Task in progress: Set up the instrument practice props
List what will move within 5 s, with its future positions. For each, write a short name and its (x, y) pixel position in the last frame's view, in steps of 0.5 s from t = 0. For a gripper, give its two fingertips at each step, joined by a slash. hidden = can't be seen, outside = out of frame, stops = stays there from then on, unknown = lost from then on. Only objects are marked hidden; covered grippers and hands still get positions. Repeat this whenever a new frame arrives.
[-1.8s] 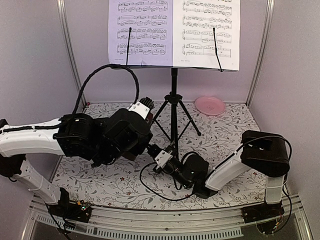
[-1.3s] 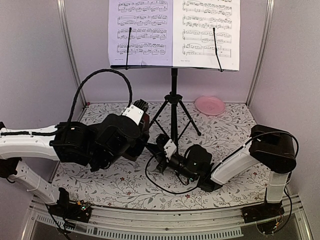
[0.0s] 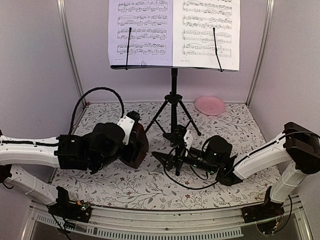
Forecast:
brown wooden metronome: (135, 147) (147, 157) (153, 164) stops
clear plastic metronome cover: hidden (142, 152) (148, 159) stops
robot's left gripper: (129, 132)/(144, 141) (143, 144)/(155, 154) (150, 151)/(162, 161) (149, 147)/(163, 159) (140, 147)/(153, 159) (143, 146)/(153, 156) (145, 145)/(155, 155) stops
robot's right gripper: (152, 153)/(164, 135) (161, 153)/(173, 135) (166, 146)/(178, 133) (161, 144)/(174, 131) (153, 142)/(166, 130) (150, 143)/(163, 135) (151, 141)/(163, 138) (149, 140)/(161, 141) stops

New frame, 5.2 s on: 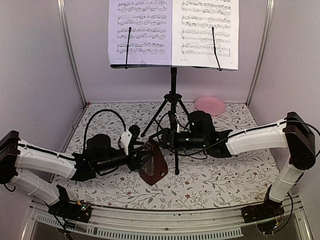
brown wooden metronome: (153, 164) (151, 166) (150, 166) (149, 167) (148, 167) (146, 170) (147, 170) (150, 168) stops
clear plastic metronome cover: (147, 160) (145, 161) (143, 162) (142, 162) (141, 163) (138, 166) (140, 166) (144, 164) stops
robot's left gripper: (147, 145)/(154, 152) (144, 147)/(150, 155) (142, 148)/(149, 156) (142, 149)/(148, 157) (138, 150)/(145, 159) (136, 153)/(141, 161) (139, 152)/(145, 160) (143, 150)/(150, 159) (140, 151)/(148, 163) (139, 150)/(147, 161) (143, 146)/(149, 154)
robot's right gripper: (150, 139)/(160, 142) (149, 141)/(158, 143) (148, 142)/(157, 143) (147, 143)/(156, 143) (144, 144)/(153, 144) (154, 160)/(165, 159) (155, 146)/(167, 144) (152, 147)/(164, 146) (147, 146)/(158, 146) (146, 146)/(156, 147) (147, 146)/(156, 148)

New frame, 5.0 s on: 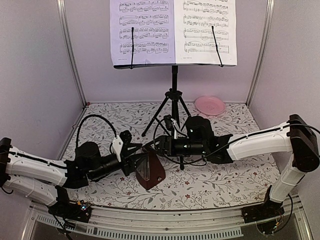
clear plastic metronome cover: (144, 164) (143, 164) (142, 164) (136, 161) (120, 153) (114, 154) (114, 160) (114, 161) (114, 161) (114, 161) hidden
robot's left gripper: (143, 146)/(149, 154) (142, 148)/(148, 156) (140, 149)/(146, 157) (138, 148)/(143, 154) (123, 139)/(129, 145) (112, 137)/(120, 139) (115, 144)/(122, 145) (116, 147)/(125, 149) (116, 139)/(126, 141) (131, 154)/(137, 156) (133, 164)/(139, 167)
robot's right gripper: (147, 146)/(156, 148) (146, 146)/(155, 147) (145, 147)/(153, 148) (146, 145)/(154, 146) (147, 145)/(155, 145) (143, 146)/(154, 143) (140, 149)/(153, 142) (152, 147)/(164, 138) (164, 171)/(171, 165) (161, 174)/(164, 172) (159, 169)/(162, 168)

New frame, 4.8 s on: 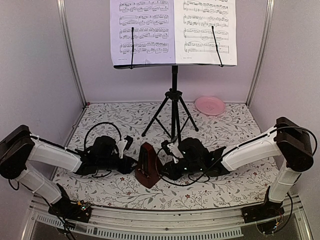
robot's left gripper: (135, 162)/(140, 165) (134, 168)/(139, 170) (130, 160)/(137, 164) (128, 154)/(135, 158) (130, 153)/(137, 157) stops
robot's right gripper: (159, 171)/(163, 169) (158, 160)/(162, 159) (158, 160)/(168, 155) (146, 160)/(159, 151) (146, 154)/(159, 148) (149, 153)/(158, 150) (153, 158)/(163, 153) (148, 158)/(162, 152) (144, 154)/(159, 147) (147, 151)/(160, 146) (152, 151)/(163, 147)

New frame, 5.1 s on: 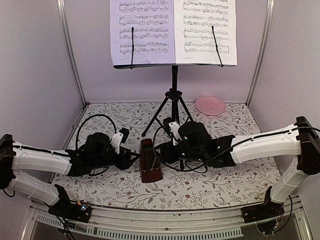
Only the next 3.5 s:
robot's left gripper: (131, 152)/(139, 156) (129, 149)/(137, 153) (124, 144)/(132, 148) (110, 136)/(119, 138) (98, 133)/(107, 132) (95, 120)/(109, 117) (94, 123)/(109, 116) (94, 138)/(109, 132)
robot's right gripper: (153, 150)/(164, 146) (165, 148)/(176, 146) (178, 149)/(188, 148) (196, 142)/(206, 142) (211, 129)/(221, 130) (228, 115)/(241, 119) (232, 115)/(243, 120) (229, 131)/(239, 135)

